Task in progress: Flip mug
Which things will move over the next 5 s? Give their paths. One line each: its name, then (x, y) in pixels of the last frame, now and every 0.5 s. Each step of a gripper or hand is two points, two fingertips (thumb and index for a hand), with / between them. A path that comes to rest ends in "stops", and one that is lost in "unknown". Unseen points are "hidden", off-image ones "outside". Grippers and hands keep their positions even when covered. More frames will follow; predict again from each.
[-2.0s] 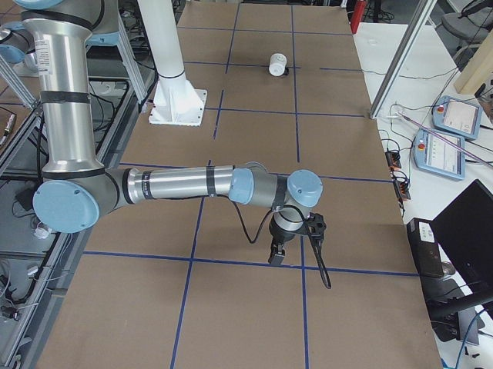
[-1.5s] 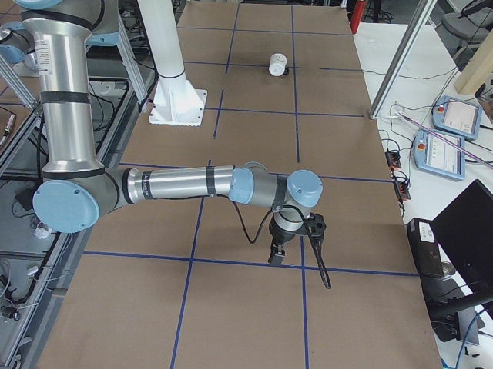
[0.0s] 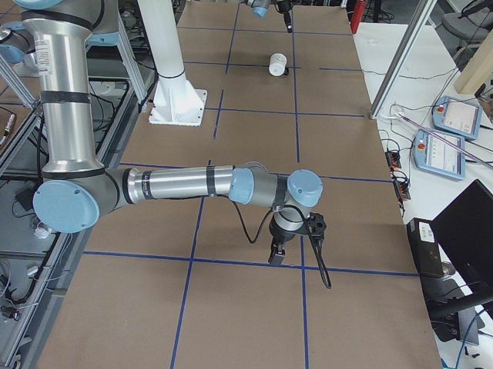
white mug with black handle: (278, 65) (278, 65) (278, 65) (278, 65) (278, 65) (278, 65) (279, 67) (281, 69) (281, 74) (280, 82) (278, 90)
robot's left gripper: (286, 37)/(287, 38) (284, 49)/(289, 48) (282, 58)/(288, 56) (279, 64)/(284, 61) (278, 65)/(283, 63) (279, 66)/(280, 65) (276, 64)/(276, 64) (280, 68)/(281, 68) (288, 78)/(288, 78) (284, 88)/(284, 88) (277, 101)/(277, 102)

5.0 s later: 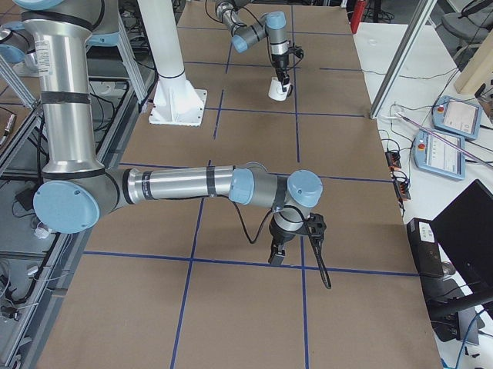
white mug with black handle: (279, 89) (275, 97) (271, 102) stops
robot's left gripper: (277, 100)/(278, 101) (275, 106)/(275, 107) (273, 108)/(273, 109) (270, 108)/(271, 111) (269, 101)/(271, 112) (275, 85)/(276, 96) (288, 59)/(286, 70) (300, 39)/(296, 50) (304, 20)/(300, 29) (302, 1)/(298, 10) outside/(288, 1)

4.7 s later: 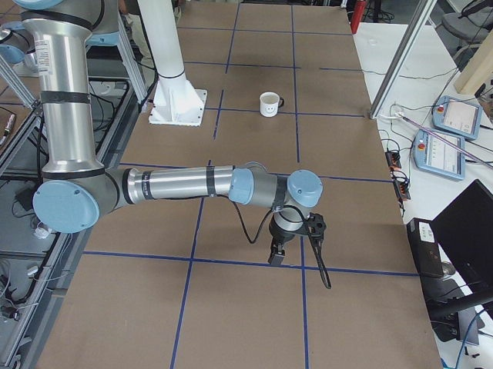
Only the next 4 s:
hand on the left: outside outside (106, 58)/(103, 62) outside outside outside outside outside (33, 264)/(42, 268)
hand on the right: outside outside (127, 56)/(132, 63) (104, 78)/(107, 87) outside outside outside outside (67, 239)/(74, 241)
robot's left gripper: outside/(295, 5) outside/(284, 1) outside/(279, 5) (281, 0)/(278, 6) outside/(276, 5) outside/(274, 4) stops

